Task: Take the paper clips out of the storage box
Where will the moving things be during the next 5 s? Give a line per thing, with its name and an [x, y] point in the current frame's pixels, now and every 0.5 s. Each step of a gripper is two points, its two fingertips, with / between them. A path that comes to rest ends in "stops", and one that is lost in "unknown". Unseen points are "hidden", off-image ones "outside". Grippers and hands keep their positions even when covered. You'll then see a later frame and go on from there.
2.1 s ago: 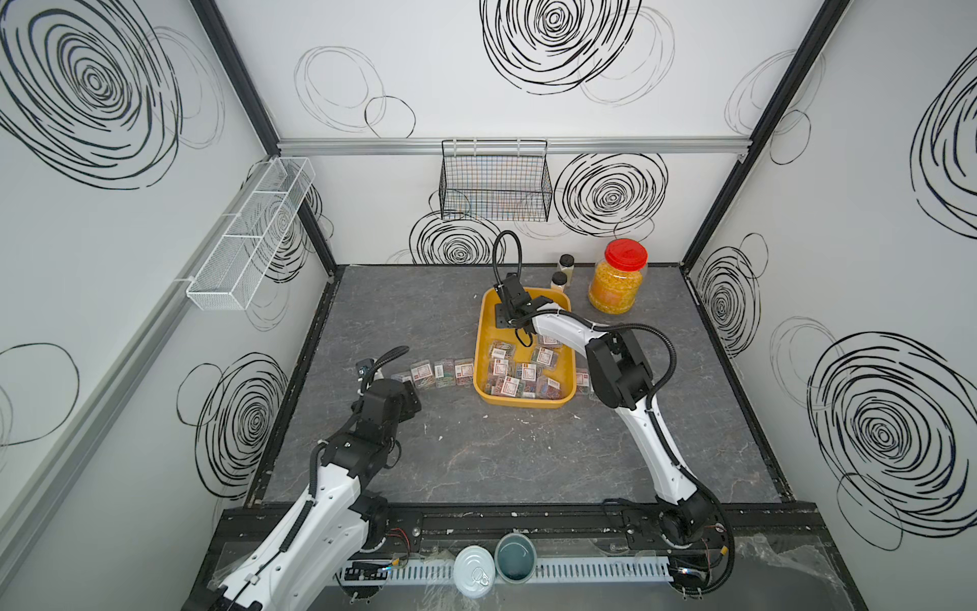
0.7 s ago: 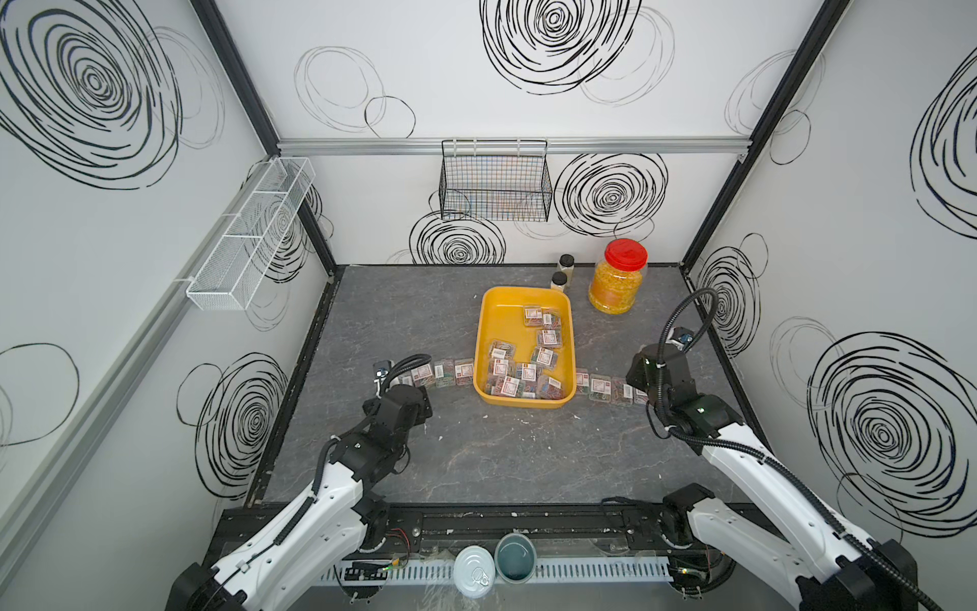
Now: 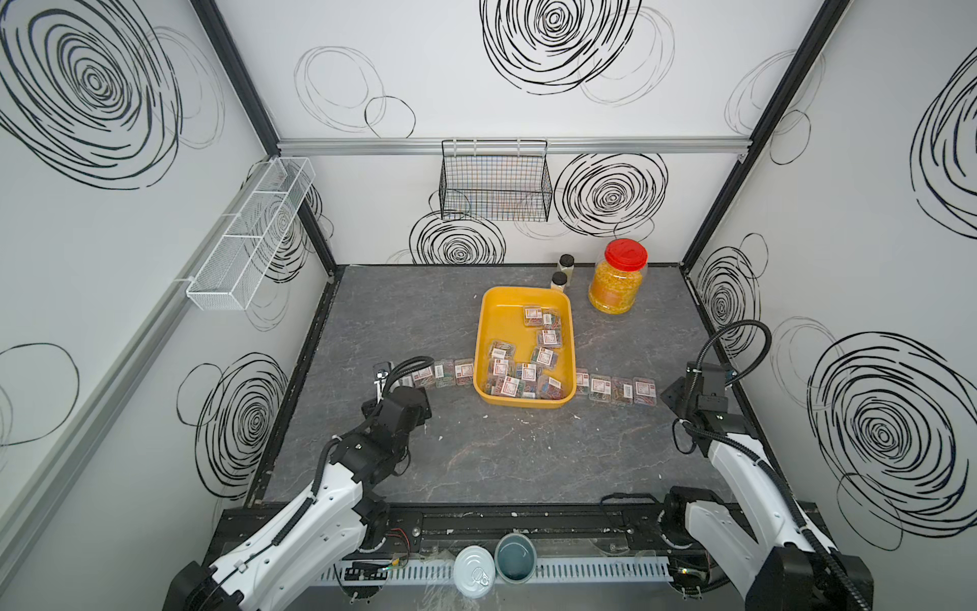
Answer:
left gripper: [401, 393]/[423, 393] [401, 393]/[423, 393] [401, 393]/[423, 393] [401, 393]/[423, 393] [401, 393]/[423, 393] [401, 393]/[423, 393] [401, 393]/[423, 393] [401, 392]/[423, 392] [403, 389]/[424, 389] [433, 374]/[455, 376] [530, 359]/[548, 368]
right gripper: [663, 399]/[675, 382] [664, 403]/[677, 388] [664, 404]/[677, 389] [662, 397]/[675, 383] [665, 385]/[680, 371] [658, 381]/[674, 366] [650, 379]/[665, 363] [641, 375]/[654, 357] [630, 367]/[640, 347] stops

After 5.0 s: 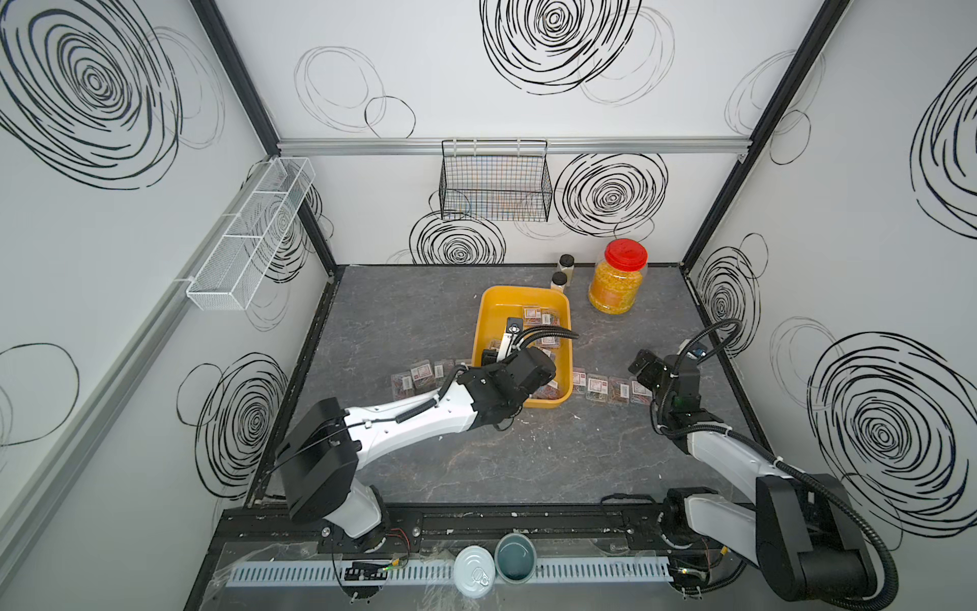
left gripper: [530, 359]/[548, 368] [534, 351]/[552, 360] [537, 344]/[556, 353] [535, 346]/[553, 355] [536, 344]/[554, 353] [537, 341]/[556, 350] [539, 341]/[558, 348] [542, 348]/[560, 356] [542, 355]/[560, 363] [534, 360]/[553, 367] [534, 359]/[553, 367]

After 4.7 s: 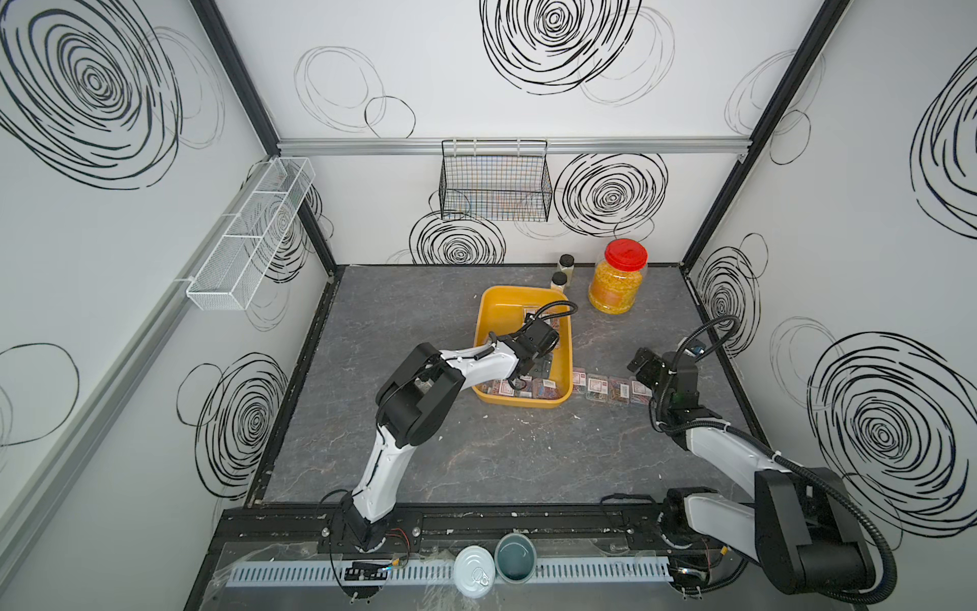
left gripper: [530, 360]/[548, 368] [537, 358]/[556, 366] [542, 354]/[558, 363] [546, 349]/[560, 360] [544, 343]/[558, 354] [539, 338]/[554, 349] [534, 334]/[549, 345] [497, 339]/[513, 349] [428, 362]/[446, 368] [405, 379]/[425, 383] [403, 381]/[423, 386]
right gripper: [627, 370]/[640, 350] [627, 370]/[640, 350] [627, 370]/[640, 350] [627, 370]/[640, 350] [626, 370]/[638, 350] [626, 368]/[638, 349] [602, 368]/[609, 346] [554, 363]/[549, 342] [527, 360]/[519, 343] [521, 368]/[514, 350] [519, 371]/[511, 353]

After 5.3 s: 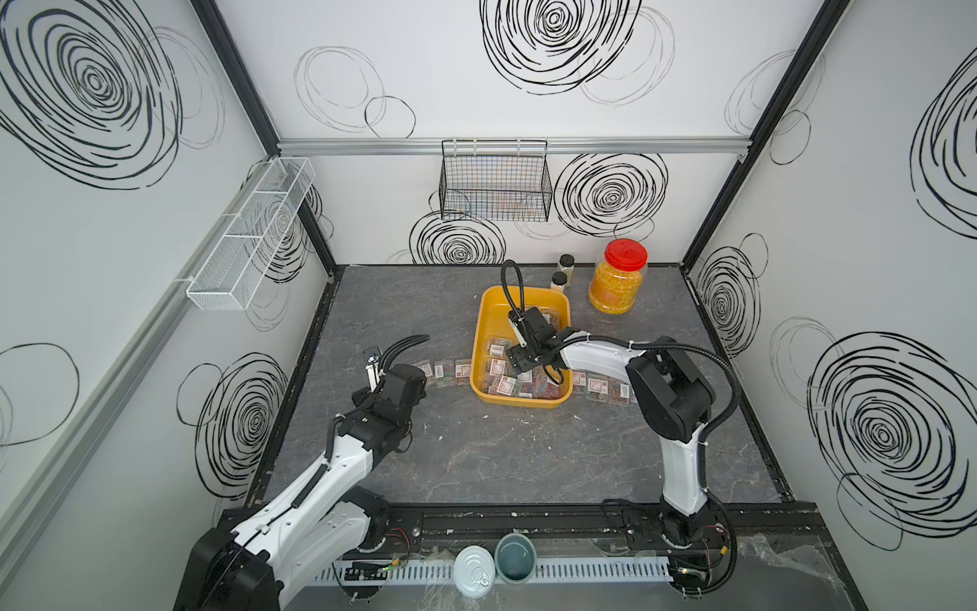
yellow storage box: [522, 345] [527, 346] [529, 349] [528, 353] [528, 353] [533, 353] [536, 354] stops
clear paper clip box: [597, 388] [602, 388] [605, 388] [605, 388] [605, 388] [609, 389] [612, 390] stops
clear paper clip box: [618, 391] [624, 391] [627, 391] [627, 391] [627, 391] [632, 392] [634, 393] stops
clear paper clip box: [641, 391] [646, 392] [649, 393] [649, 393] [649, 393] [654, 394] [657, 394] stops
right gripper: [516, 370]/[507, 353] [524, 368]/[516, 350] [528, 369]/[522, 350] [529, 374]/[523, 355] [535, 379]/[527, 361] [537, 373]/[529, 355] [537, 373]/[530, 355] [540, 374]/[532, 355] [547, 373]/[539, 354] [554, 371]/[545, 353] [556, 375]/[546, 357]

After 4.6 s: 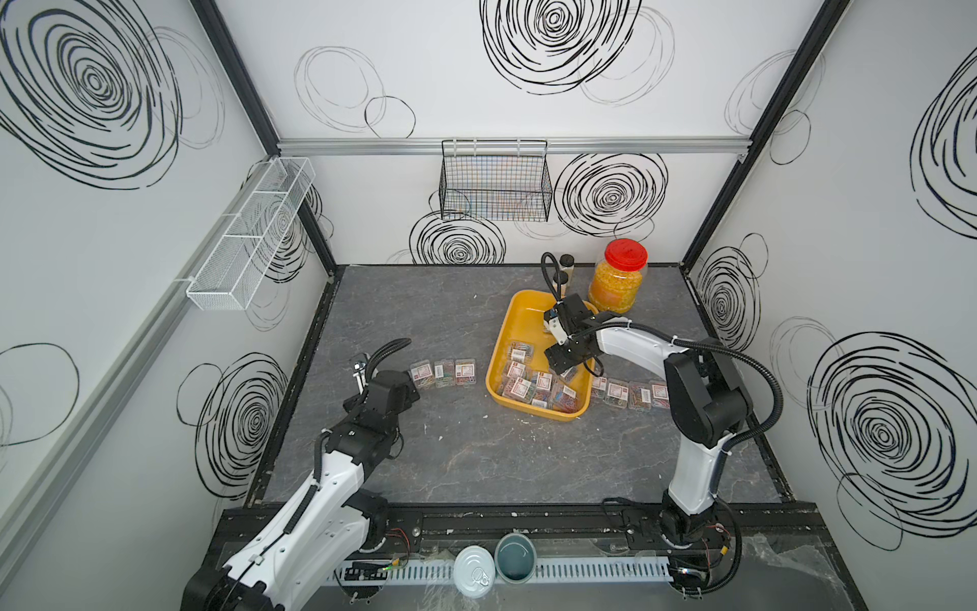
yellow storage box: [544, 354] [544, 354] [544, 354] [544, 354] [544, 354] [541, 348] [540, 340] stops
clear paper clip box: [566, 371] hidden hidden hidden hidden hidden hidden [571, 409] stops
clear paper clip box: hidden hidden hidden hidden [568, 342] [564, 337] [561, 328] [559, 322] hidden hidden hidden
right gripper: [556, 371]/[547, 353] [556, 376]/[546, 358] [558, 377]/[547, 359] [549, 367]/[541, 346] [544, 443]/[538, 423] [557, 441]/[554, 421] [557, 423]/[556, 403] [552, 385]/[552, 365] [545, 333]/[548, 312] [543, 327]/[545, 308] [532, 343]/[528, 324]

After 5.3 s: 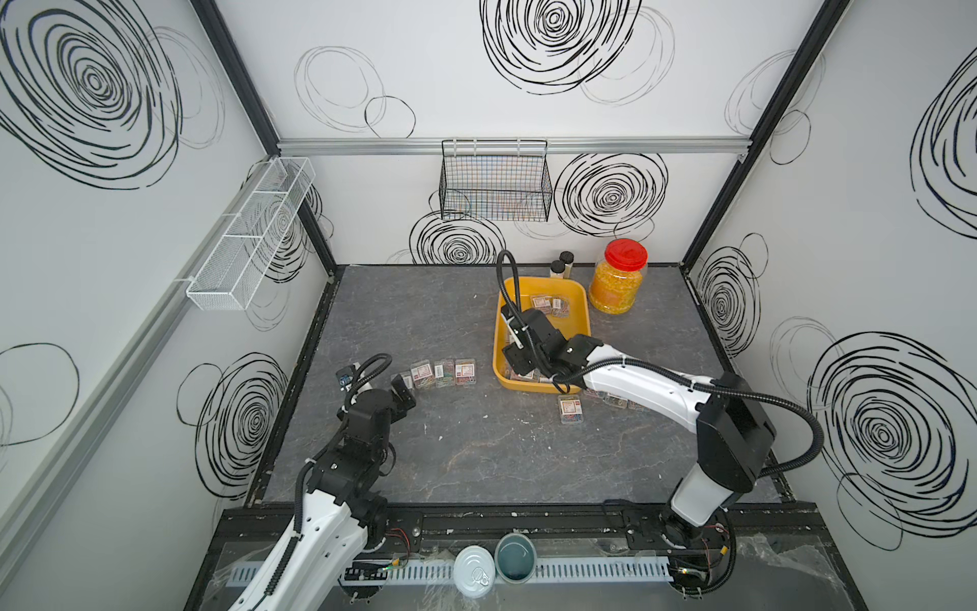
left gripper: [382, 386]/[400, 376] [382, 386]/[400, 376] [382, 386]/[400, 376] [382, 386]/[400, 376] [382, 386]/[400, 376] [382, 386]/[400, 376] [382, 386]/[400, 376] [382, 386]/[400, 376] [382, 386]/[401, 376] [393, 381]/[411, 373] [408, 374]/[426, 368]
right gripper: [516, 373]/[505, 353] [525, 435]/[508, 417] [518, 438]/[501, 420] [505, 433]/[490, 417] [492, 436]/[486, 419] [484, 452]/[490, 429] [489, 456]/[495, 433] [501, 449]/[508, 426] [505, 447]/[512, 424] [497, 435]/[504, 413] [502, 422]/[510, 400]

